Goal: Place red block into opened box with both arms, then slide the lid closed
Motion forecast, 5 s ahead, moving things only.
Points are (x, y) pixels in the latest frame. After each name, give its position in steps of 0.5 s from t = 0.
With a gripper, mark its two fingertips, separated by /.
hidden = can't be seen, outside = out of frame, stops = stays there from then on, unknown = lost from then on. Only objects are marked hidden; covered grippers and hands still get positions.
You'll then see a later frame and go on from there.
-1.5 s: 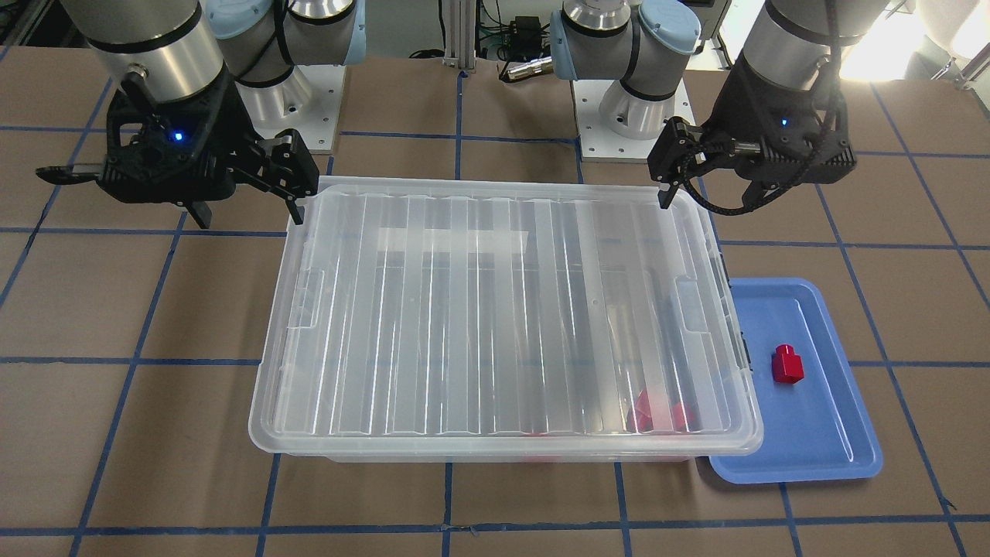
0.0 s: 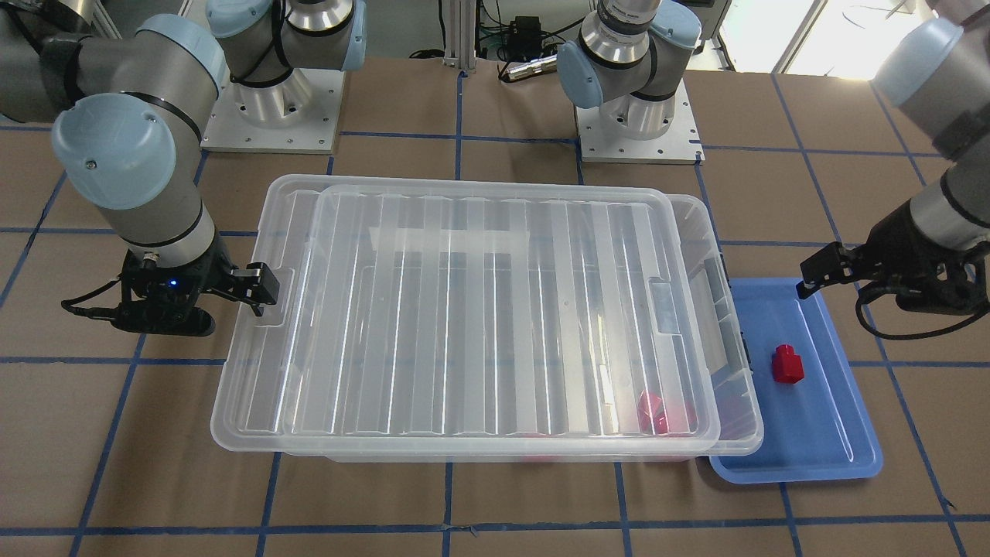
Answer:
red block: (787, 365) (787, 365) (792, 365) (800, 365) (812, 361) (831, 323) (744, 307) (688, 304) (656, 310) (632, 315) (627, 318)
clear plastic lid: (467, 316) (409, 316) (374, 316) (356, 316) (339, 316) stops
robot's left gripper: (856, 299)/(798, 295) (841, 340)/(786, 334) (818, 357)/(766, 351) (797, 361)/(763, 359) (812, 357)/(792, 356) (848, 308)/(824, 307) (744, 284)/(719, 282) (677, 295)/(654, 294) (646, 303)/(625, 302) (638, 307)/(617, 307) (632, 308)/(612, 308)
robot's right gripper: (256, 309)/(185, 304) (198, 312)/(126, 304) (150, 311)/(77, 301) (135, 309)/(61, 299) (127, 307)/(53, 297) (123, 305)/(46, 295) (171, 239)/(88, 233) (260, 208)/(177, 206) (269, 207)/(187, 205) stops

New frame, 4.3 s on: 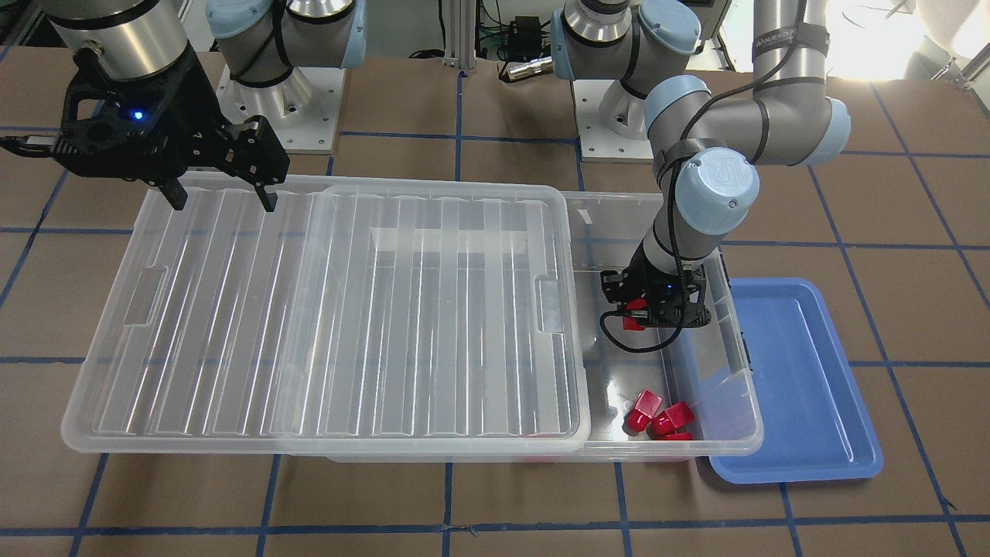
clear plastic lid: (339, 316) (339, 316) (339, 316) (339, 316) (339, 316) (341, 316) (351, 316) (360, 316) (379, 316) (441, 316) (477, 316)
robot's left gripper: (640, 307)/(619, 307) (633, 307)/(614, 308) (638, 311)/(609, 311) (670, 306)/(613, 307) (708, 256)/(639, 256) (721, 215)/(647, 214) (732, 198)/(656, 197) stops
robot's right gripper: (270, 206)/(187, 204) (270, 206)/(188, 204) (270, 207)/(188, 205) (263, 211)/(181, 208) (146, 222)/(61, 218) (64, 228)/outside (95, 262)/(26, 264) (119, 272)/(52, 272) (157, 278)/(90, 279) (221, 284)/(154, 283) (259, 284)/(192, 284)

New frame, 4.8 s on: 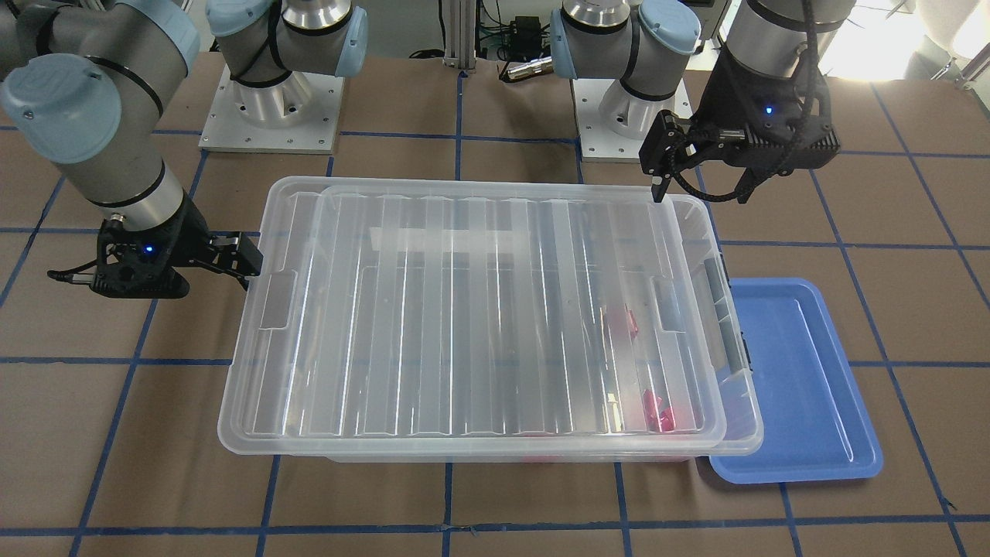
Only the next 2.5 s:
clear plastic lid: (472, 316) (483, 316) (493, 316) (501, 316) stops
robot's right gripper: (247, 285)/(180, 284) (263, 284)/(196, 285) (273, 283)/(206, 286) (267, 289)/(196, 292) (253, 244)/(171, 246) (306, 216)/(226, 214)

